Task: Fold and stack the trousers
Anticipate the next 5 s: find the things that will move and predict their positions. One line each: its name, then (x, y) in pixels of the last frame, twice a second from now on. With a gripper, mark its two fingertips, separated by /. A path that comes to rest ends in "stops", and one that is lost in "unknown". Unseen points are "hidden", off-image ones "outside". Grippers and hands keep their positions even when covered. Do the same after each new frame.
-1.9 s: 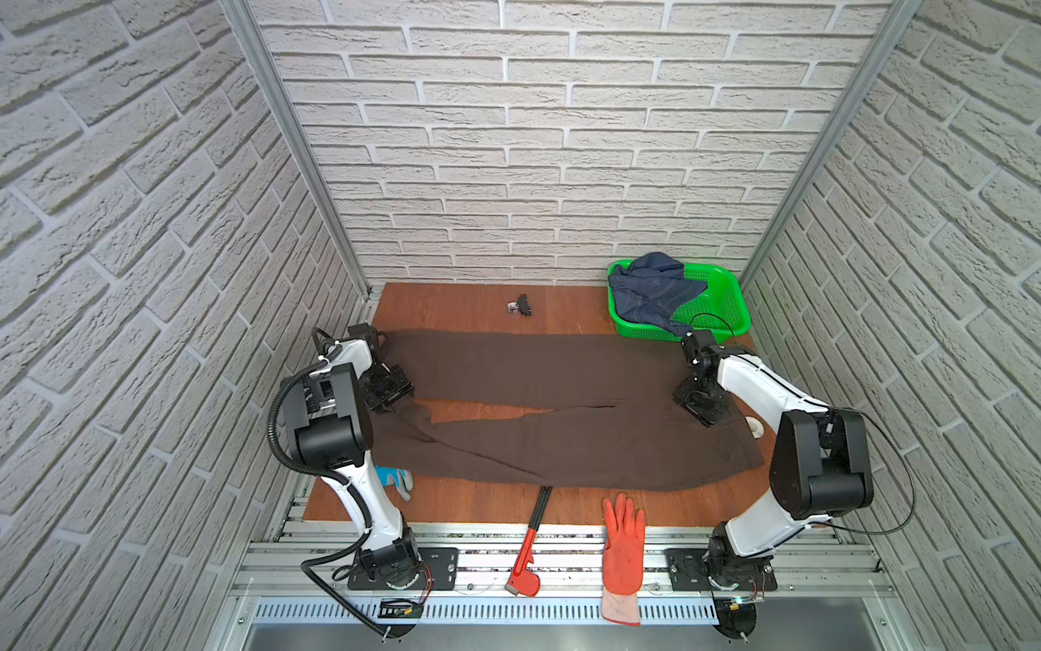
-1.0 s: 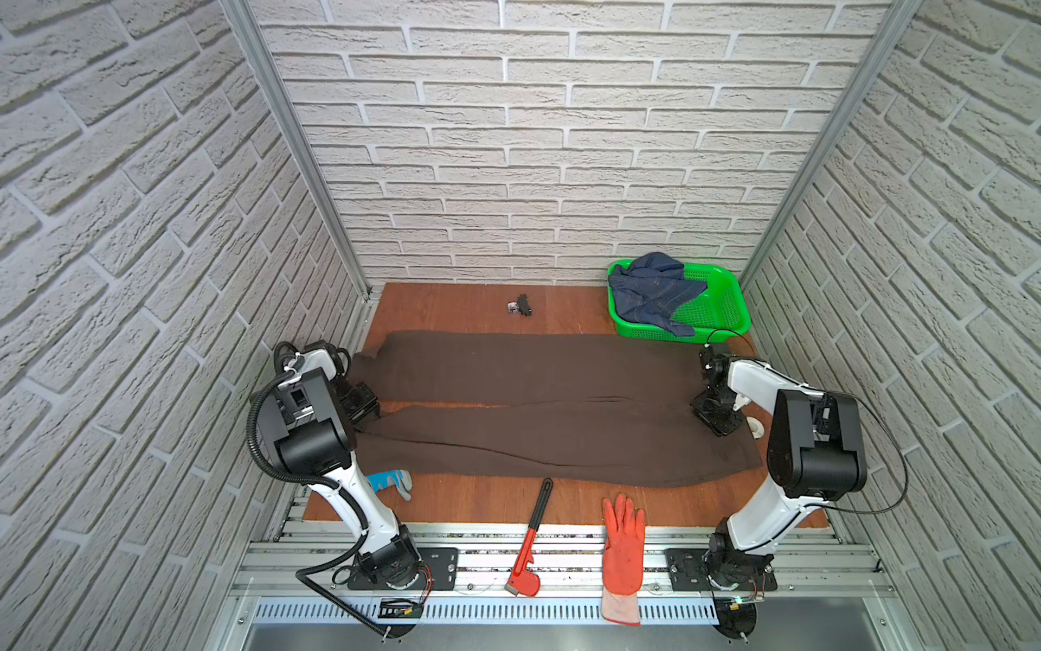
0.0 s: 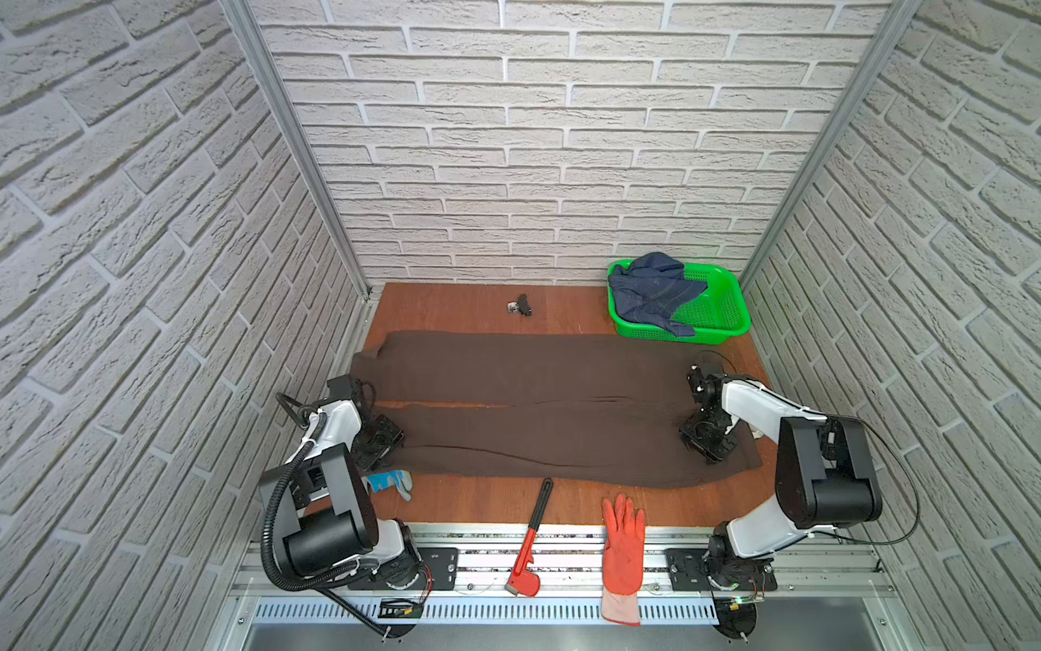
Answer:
left gripper: (387, 454)/(403, 438) (385, 449)/(402, 433) (400, 464)/(415, 444) (404, 456)/(419, 436) (416, 475)/(431, 456) (410, 478)/(425, 457) (396, 421)/(410, 405) (381, 366)/(396, 355) (377, 346)/(390, 336) stops
right gripper: (685, 438)/(711, 461) (693, 443)/(721, 464) (688, 430)/(716, 451) (678, 432)/(704, 451) (677, 436)/(703, 456) (703, 441)/(727, 462) (709, 413)/(732, 434) (714, 385)/(736, 406) (708, 366)/(729, 387) (706, 357)/(727, 378) (704, 357)/(725, 378)

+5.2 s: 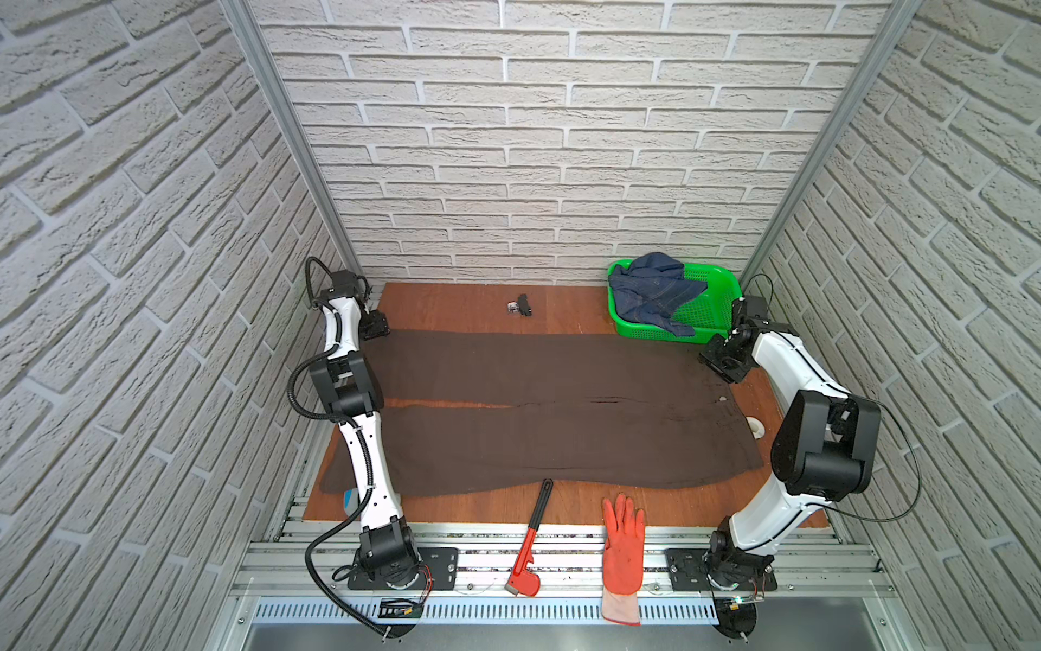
right gripper: (703, 358)/(724, 379) (701, 357)/(722, 376) (703, 348)/(721, 368) (705, 344)/(720, 361) (706, 342)/(719, 356) stops

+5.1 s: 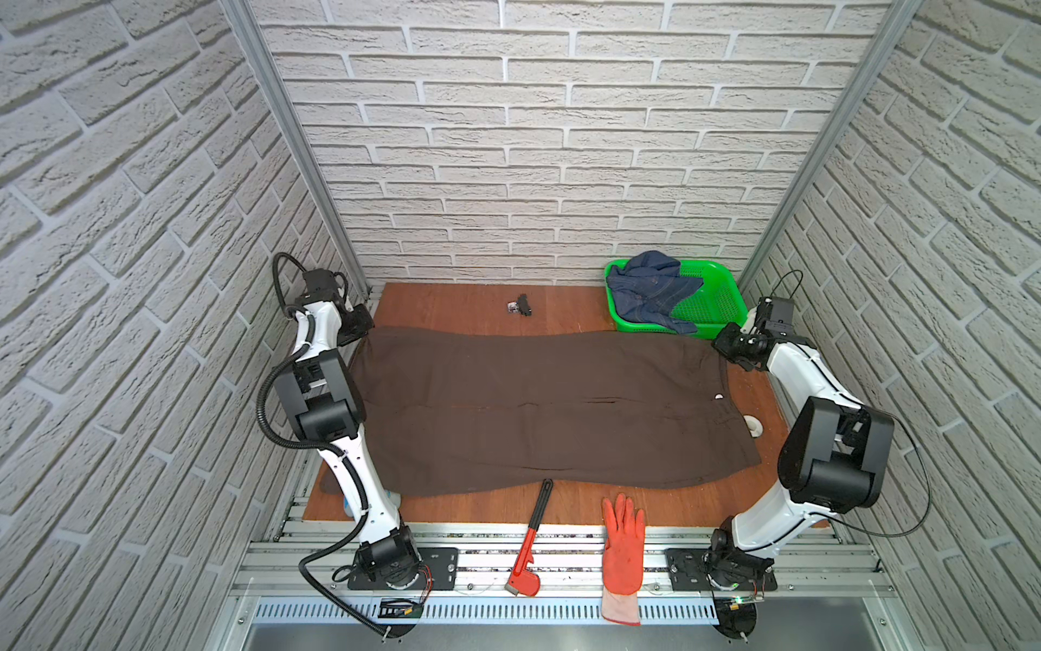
brown trousers: (542, 413) (542, 415) (545, 399) (547, 374) (537, 393) (528, 404) (526, 404) (542, 388) (535, 398) (526, 409) (524, 413)
white tape roll: (751, 426) (751, 426) (751, 418) (750, 405) stops
left gripper: (366, 334)/(372, 325) (350, 348)/(358, 340) (338, 329)/(345, 321) (338, 310)/(343, 302) (343, 366)/(350, 357) (350, 395)/(356, 385) (338, 402)/(344, 390) (324, 385)/(331, 374) (337, 426)/(344, 415) (333, 456)/(340, 446) (333, 470)/(338, 461)
right gripper: (712, 342)/(719, 352) (723, 351)/(730, 360) (728, 320)/(734, 329) (724, 295)/(731, 303) (727, 322)/(733, 332) (731, 343)/(737, 351) (732, 329)/(739, 337) (712, 281)/(719, 289) (703, 324)/(710, 334) (712, 353)/(719, 363) (714, 364)/(723, 372)

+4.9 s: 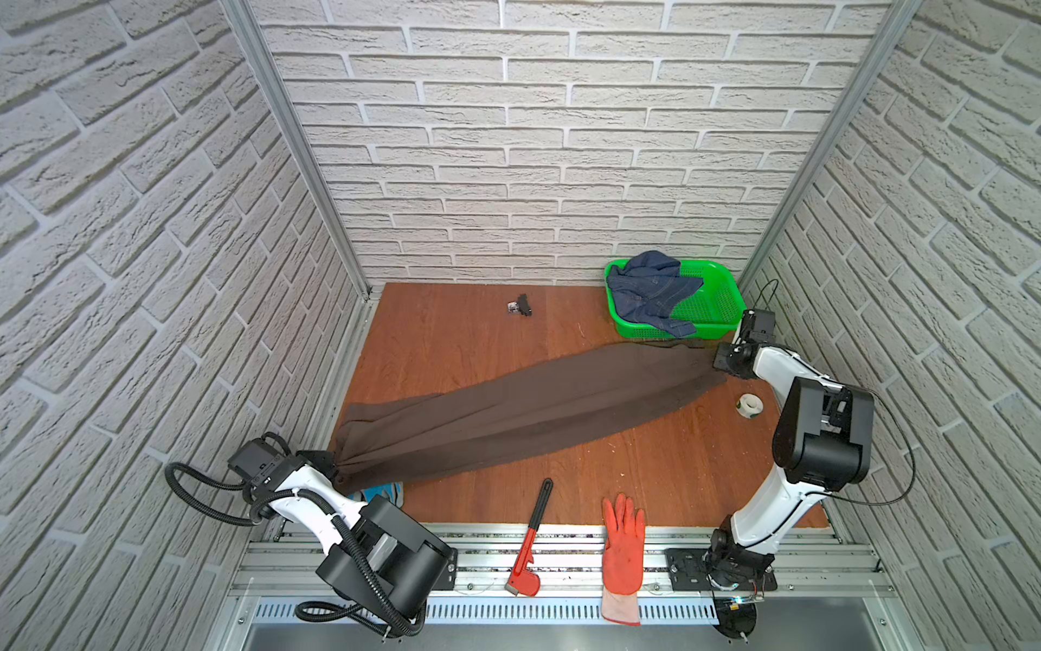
brown trousers: (524, 413) (525, 413) (526, 413) (528, 413) (537, 410) (559, 398) (564, 395) (564, 395) (564, 395) (564, 395) (588, 395)
blue and grey glove: (377, 495) (377, 495) (377, 495) (377, 495) (378, 484) (380, 453) (381, 444) stops
white tape roll: (750, 405) (750, 405) (750, 405) (750, 405) (754, 409) (766, 420) (773, 432) hidden hidden hidden hidden
left gripper: (333, 470)/(338, 461) (332, 470)/(337, 461) (330, 447)/(336, 435) (374, 413)/(386, 400) (396, 416)/(411, 400) (416, 379)/(432, 366) (396, 346)/(409, 333) (376, 379)/(389, 368) (392, 366)/(405, 355) (400, 361)/(410, 353) (479, 361)/(489, 355)
right gripper: (712, 361)/(721, 369) (722, 374)/(730, 382) (713, 367)/(727, 378) (666, 362)/(687, 372) (667, 384)/(691, 398) (691, 400)/(714, 417) (681, 389)/(705, 407) (638, 404)/(664, 417) stops

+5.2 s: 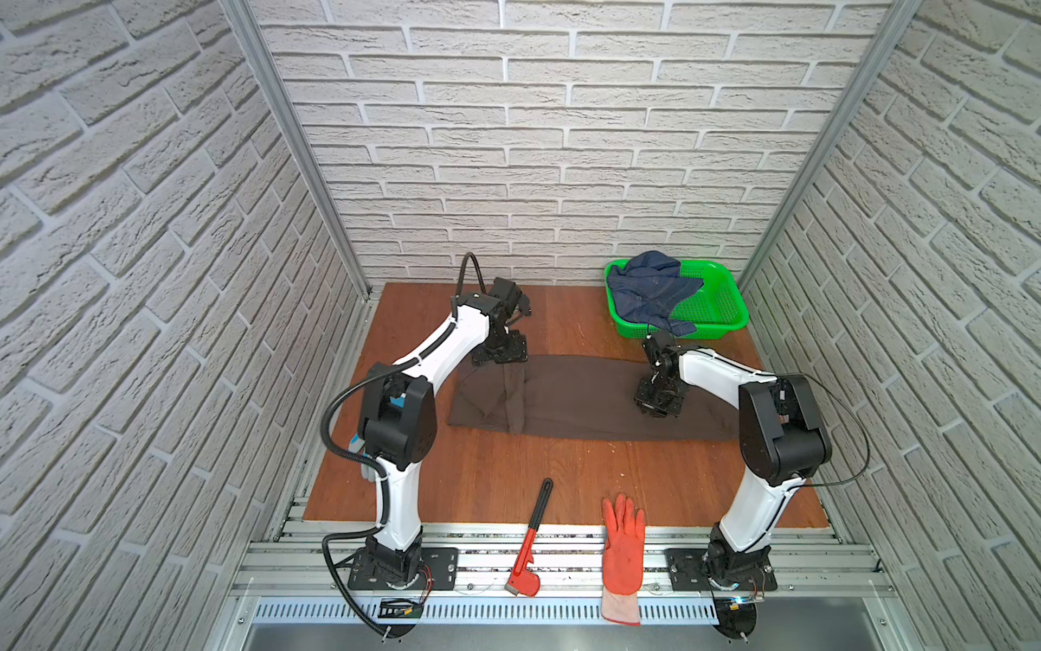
brown trousers: (599, 395) (599, 395) (599, 395) (587, 395) (571, 395) stops
left gripper: (516, 361)/(525, 356) (485, 369)/(499, 364) (474, 385)/(489, 378) (444, 379)/(455, 371) (424, 376)/(438, 370) (478, 380)/(495, 374) (508, 379)/(523, 372) (525, 372)/(538, 365) (518, 365)/(529, 358) (490, 360)/(499, 352) (406, 347)/(415, 341)
right gripper: (638, 404)/(664, 417) (638, 403)/(664, 416) (622, 399)/(649, 410) (600, 398)/(628, 406) (603, 403)/(630, 411) (606, 404)/(633, 412) (608, 404)/(635, 412) (610, 403)/(638, 411) (616, 403)/(643, 411) (623, 404)/(649, 412) (629, 404)/(655, 413)

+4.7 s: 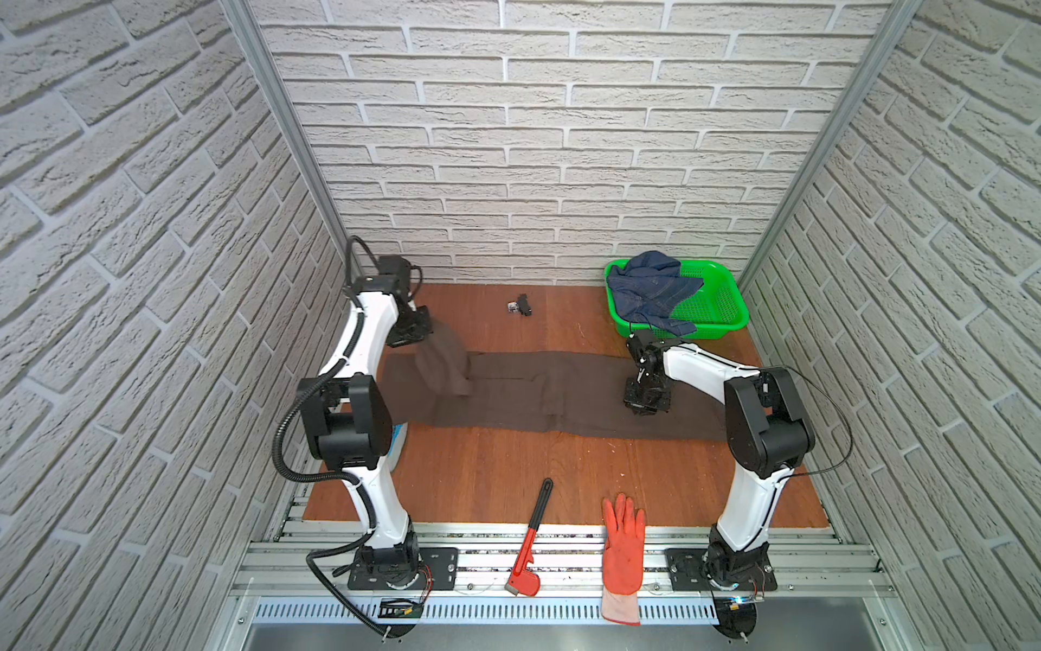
left gripper: (423, 339)/(431, 330) (394, 353)/(404, 348) (380, 367)/(393, 359) (385, 385)/(400, 378) (392, 392)/(407, 384) (387, 389)/(402, 381) (390, 382)/(405, 374) (396, 373)/(410, 365) (399, 371)/(412, 363) (396, 381)/(409, 372) (376, 364)/(387, 357)
right gripper: (626, 405)/(652, 413) (630, 403)/(656, 412) (635, 402)/(661, 412) (637, 403)/(663, 413) (638, 404)/(664, 413) (659, 399)/(685, 410) (660, 395)/(686, 407) (675, 391)/(701, 403) (679, 387)/(706, 398) (669, 382)/(696, 392) (667, 380)/(695, 390)

